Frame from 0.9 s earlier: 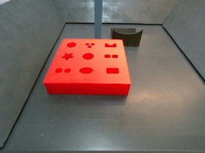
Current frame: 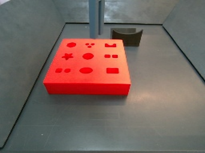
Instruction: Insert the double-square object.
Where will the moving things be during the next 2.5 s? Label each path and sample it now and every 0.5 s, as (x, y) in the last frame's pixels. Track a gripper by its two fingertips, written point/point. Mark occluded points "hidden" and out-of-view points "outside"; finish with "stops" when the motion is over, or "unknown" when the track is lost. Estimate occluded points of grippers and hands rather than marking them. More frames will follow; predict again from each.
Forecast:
blue double-square peg: (97, 4) (102, 9) (105, 15) (110, 20) (111, 24) (111, 32)
gripper: outside outside (111, 1)/outside (114, 8)/(111, 3) (113, 15)/(112, 10) (114, 24)/(113, 19)

